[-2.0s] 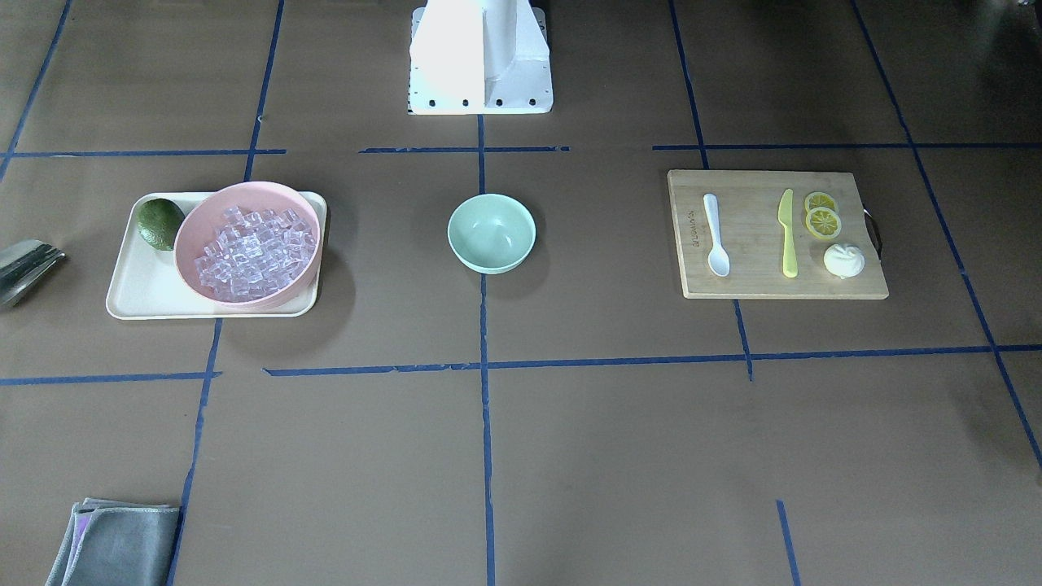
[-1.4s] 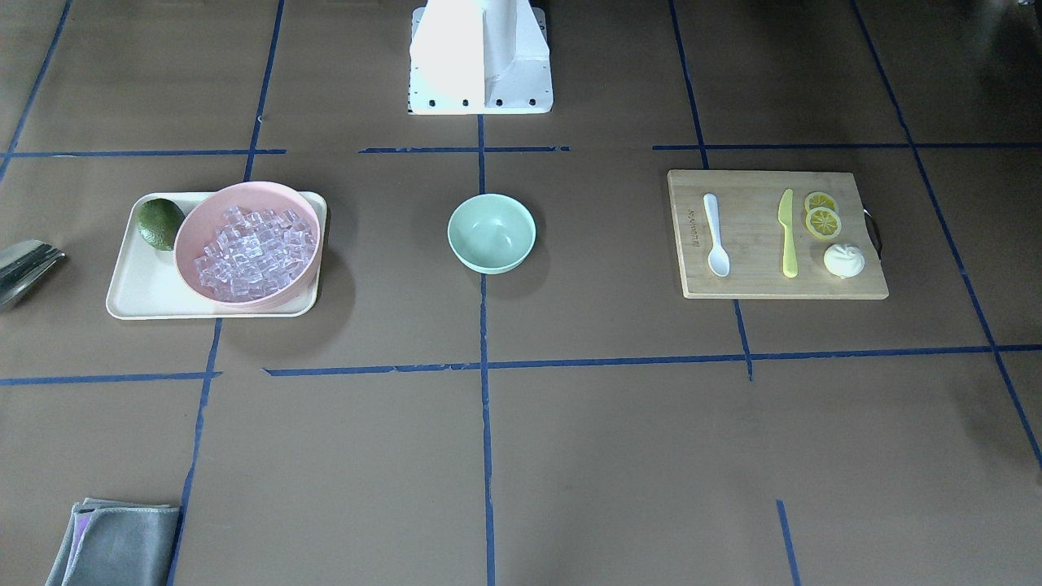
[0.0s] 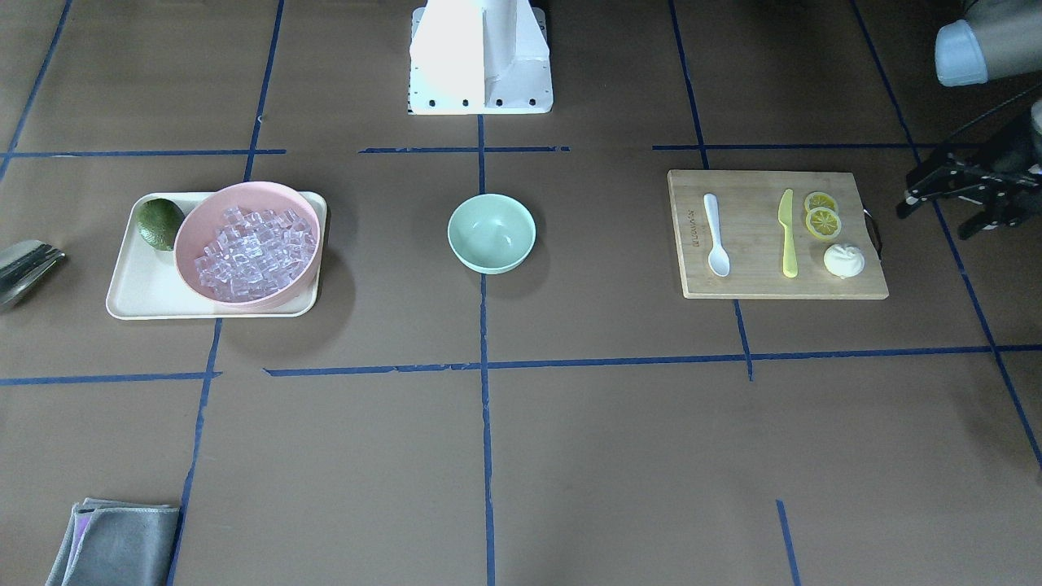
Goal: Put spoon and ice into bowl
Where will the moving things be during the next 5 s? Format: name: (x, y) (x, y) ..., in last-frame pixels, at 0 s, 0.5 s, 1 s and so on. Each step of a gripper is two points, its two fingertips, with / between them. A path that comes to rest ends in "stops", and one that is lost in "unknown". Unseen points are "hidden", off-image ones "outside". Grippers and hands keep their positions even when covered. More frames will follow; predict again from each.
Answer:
white plastic spoon: (716, 239) (716, 239) (716, 239) (716, 239) (716, 239) (716, 239) (678, 232) (638, 226) (594, 217) (530, 201) (510, 214)
robot's left gripper: (960, 234)/(901, 216) (835, 229)/(779, 222) (766, 231)/(712, 227) (745, 238)/(693, 233) (739, 241)/(694, 237) (721, 242)/(708, 240) (715, 240)/(707, 239) (677, 243)/(668, 239) (598, 224)/(591, 219) (536, 203)/(528, 198) (512, 222)/(503, 216)

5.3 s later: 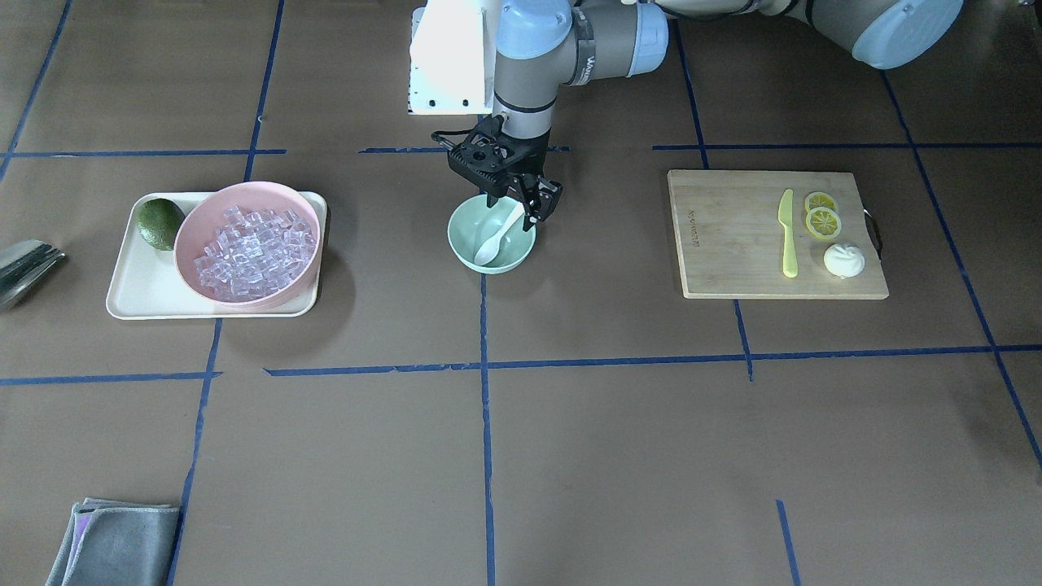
robot's left gripper: (525, 232)/(492, 212) (551, 226)/(504, 197) (673, 220)/(615, 197) (870, 212)/(802, 193) outside/(1004, 160) outside stops
robot's right gripper: outside outside outside outside outside (51, 218)/outside (203, 230)/(132, 252) (262, 233)/(196, 254) (276, 234)/(216, 254) (272, 239)/(230, 253) (262, 242)/(247, 247)

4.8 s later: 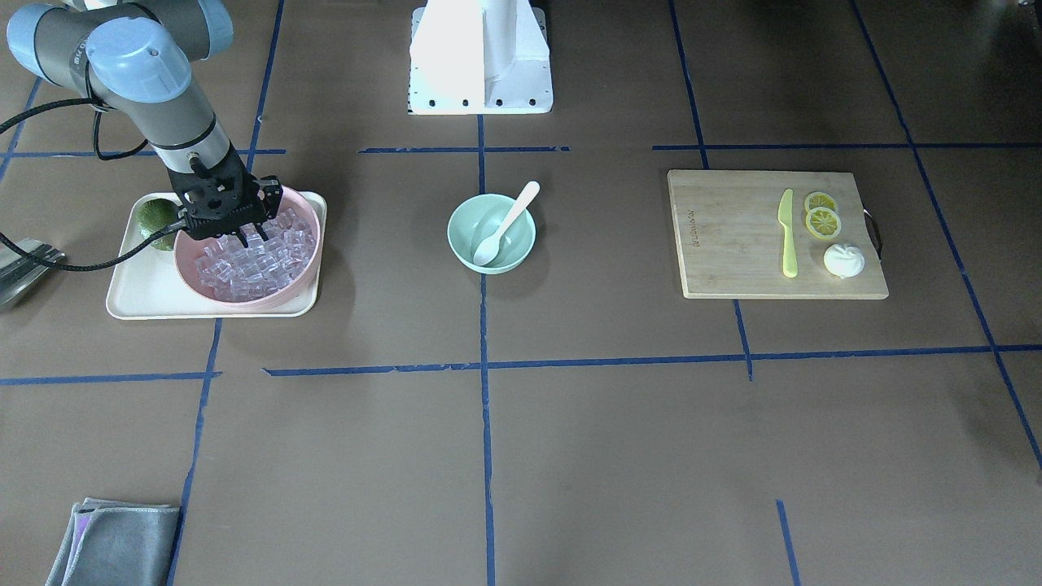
clear ice cube: (254, 241) (263, 239) (329, 233) (404, 226) (460, 227) (483, 241) (488, 253) stops
robot's right gripper: (264, 242)/(244, 249) (267, 242)/(252, 246) (330, 232)/(315, 233) (420, 217)/(405, 215) (499, 237)/(486, 233) (504, 243)/(491, 239) (520, 246)/(475, 234) (510, 266)/(450, 254) (391, 319)/(316, 318) (139, 346)/(50, 361) outside

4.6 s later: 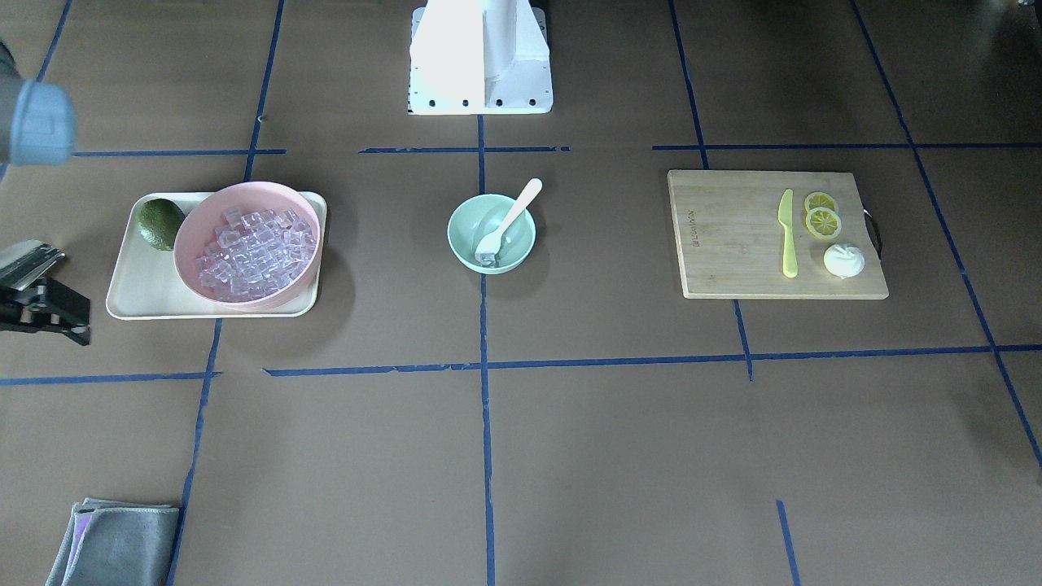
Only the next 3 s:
robot's right gripper: (84, 343)/outside outside outside outside stops

